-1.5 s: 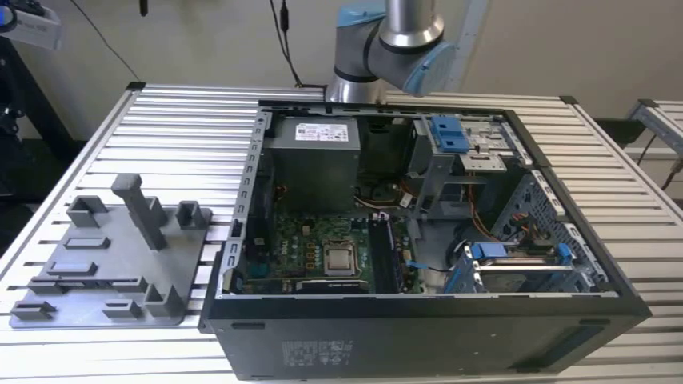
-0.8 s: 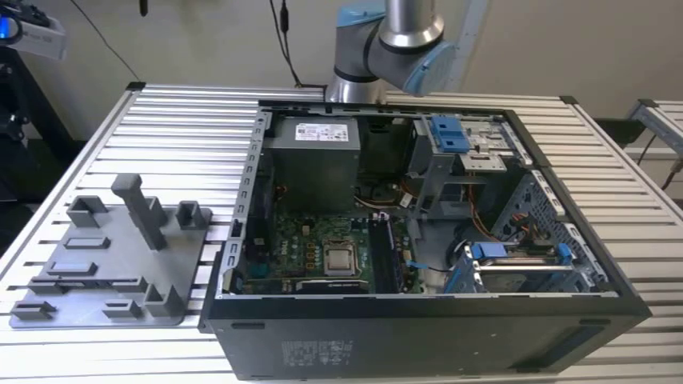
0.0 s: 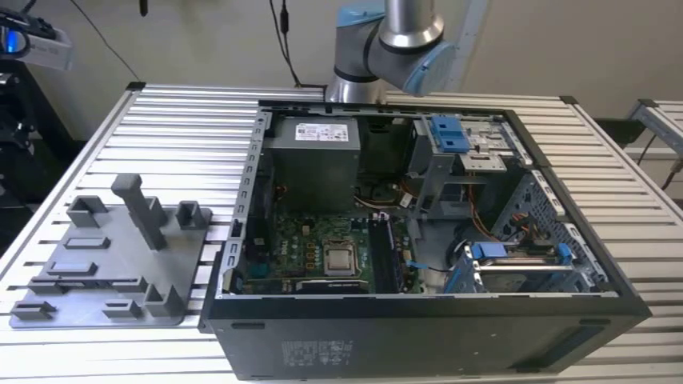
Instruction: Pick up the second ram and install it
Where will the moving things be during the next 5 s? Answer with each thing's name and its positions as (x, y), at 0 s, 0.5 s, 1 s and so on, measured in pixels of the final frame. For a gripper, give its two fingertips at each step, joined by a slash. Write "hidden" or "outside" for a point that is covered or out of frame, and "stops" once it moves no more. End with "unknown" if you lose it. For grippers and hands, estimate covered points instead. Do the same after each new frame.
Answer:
gripper: (34, 181)/(17, 208) (36, 184)/(19, 211) (38, 186)/(21, 213) (40, 188)/(23, 215) (41, 190)/(25, 217) (44, 194)/(28, 220) (47, 198)/(32, 225) (51, 202)/(36, 229) (55, 207)/(40, 233) (58, 211)/(43, 237) (59, 214)/(46, 241)

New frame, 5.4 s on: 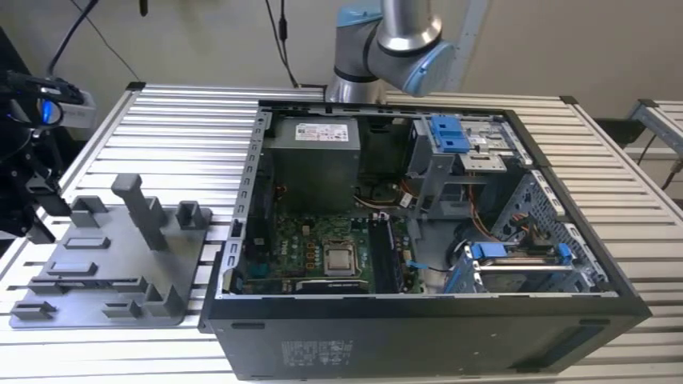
gripper: (61, 218)/(48, 244) (64, 222)/(51, 248) (67, 226)/(54, 252) (70, 229)/(57, 255) (72, 232)/(60, 258) (75, 236)/(64, 262) (79, 240)/(67, 266) (82, 245)/(70, 270) (84, 251)/(73, 276) (86, 257)/(75, 282) (89, 261)/(78, 286)

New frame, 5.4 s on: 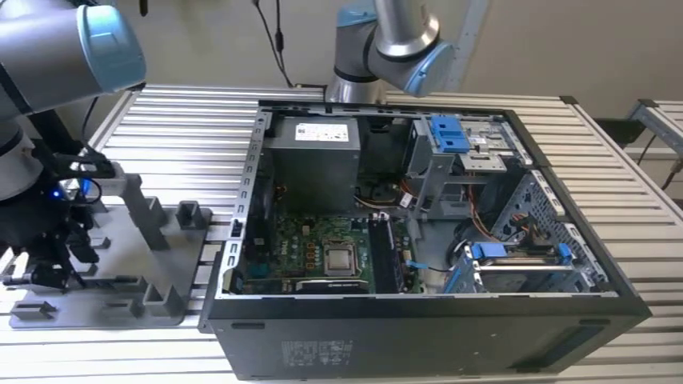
gripper: (90, 264)/(80, 289) (93, 268)/(83, 293) (94, 270)/(84, 295) (94, 270)/(84, 295) (95, 271)/(85, 297) (94, 272)/(85, 296) (93, 279)/(88, 290) stops

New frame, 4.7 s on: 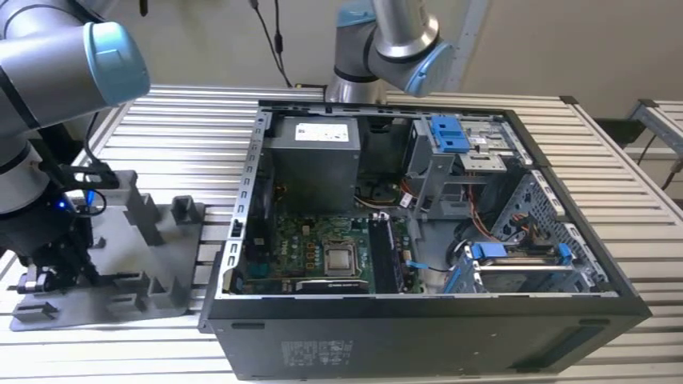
green RAM stick: (86, 282) (86, 282) (84, 279) (81, 275) (78, 272) (75, 269) (73, 267) (71, 264) (68, 260) (62, 255) (54, 246)
gripper: (91, 283)/(90, 286) (91, 283)/(90, 286) (88, 280)/(87, 283) (85, 276)/(84, 279) (82, 273)/(81, 276) (79, 270)/(78, 273) (77, 268)/(76, 270) (75, 266)/(74, 269) (72, 262)/(70, 265) (67, 257)/(66, 260) (59, 248)/(57, 251)

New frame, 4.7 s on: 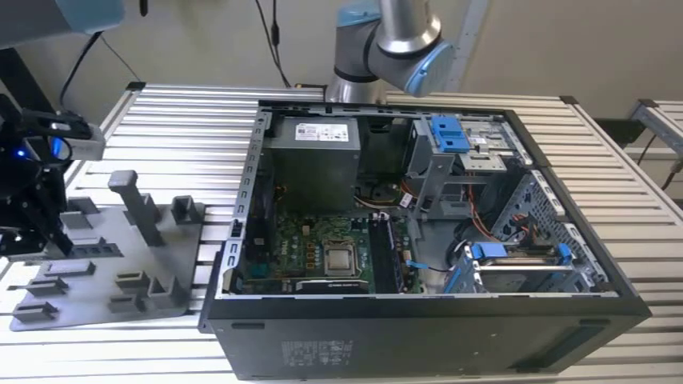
green RAM stick: (60, 253) (51, 241) (42, 229) (32, 217) (20, 203) (7, 189) (2, 172) (0, 165) stops
gripper: (64, 254)/(63, 257) (55, 244)/(53, 247) (44, 233)/(43, 236) (33, 220)/(31, 223) (20, 207)/(18, 210) (7, 192)/(4, 195) outside outside stops

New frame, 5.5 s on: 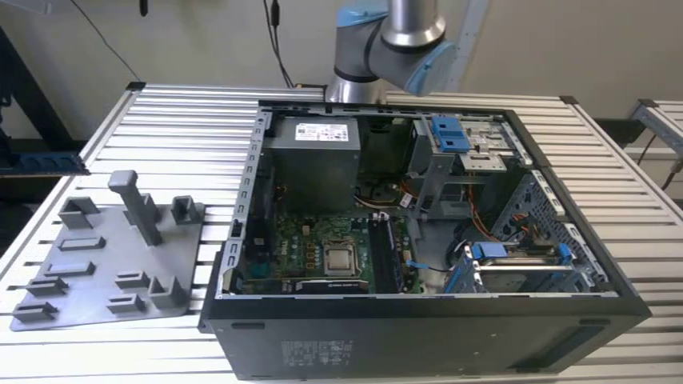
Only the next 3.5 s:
green RAM stick: (7, 165) (31, 165) (55, 165) (80, 165) (104, 165) (131, 165) (153, 165) (179, 165)
gripper: (8, 167)/(6, 170) (33, 166)/(31, 169) (57, 166)/(55, 169) (83, 166)/(81, 169) (107, 166)/(106, 169) (132, 165)/(131, 168) (156, 165)/(155, 168) (180, 165)/(179, 168)

